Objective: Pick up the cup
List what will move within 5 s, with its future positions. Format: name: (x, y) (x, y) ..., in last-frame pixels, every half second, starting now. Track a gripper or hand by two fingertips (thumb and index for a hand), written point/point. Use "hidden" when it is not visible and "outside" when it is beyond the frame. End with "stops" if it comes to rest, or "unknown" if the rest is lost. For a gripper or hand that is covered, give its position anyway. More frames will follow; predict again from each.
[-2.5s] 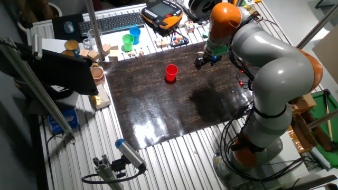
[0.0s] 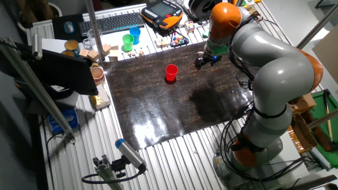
robot gripper: (198, 68)/(212, 66) (198, 68)/(212, 66) (198, 68)/(211, 66) (200, 69)/(210, 66) (200, 68)/(206, 68) (198, 65)/(201, 70) (196, 63)/(198, 70) (194, 62)/(197, 70) stops

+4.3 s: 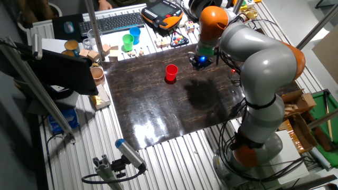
robot gripper: (194, 62)/(197, 70) (193, 62)/(196, 71) (192, 62)/(195, 72) (190, 62)/(194, 72) (190, 62)/(193, 72) (190, 62)/(194, 72) (190, 62)/(194, 72) (191, 62)/(195, 72) (187, 63)/(191, 71) stops

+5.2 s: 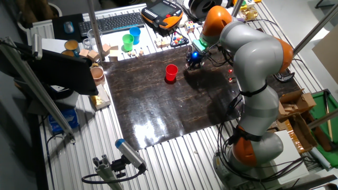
robot gripper: (187, 62)/(190, 70) (186, 62)/(191, 71) (186, 62)/(190, 71) (185, 63)/(189, 73) (183, 63)/(189, 74) (182, 64)/(188, 75) (179, 64)/(185, 76) (177, 65)/(182, 76) (174, 65)/(180, 76) (172, 65)/(178, 76) (171, 65)/(177, 77)

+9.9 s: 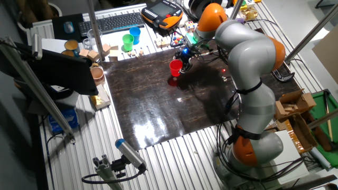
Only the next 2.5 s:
red plastic cup: (176, 68) (179, 66) (182, 65) (184, 64) stops
robot gripper: (175, 63)/(180, 72) (179, 61)/(183, 70) (181, 60)/(185, 69) (183, 59)/(188, 68) stops
human hand: outside outside (139, 2)/(141, 4) (130, 4)/(129, 6) (125, 4)/(122, 7) (123, 7)/(121, 11)

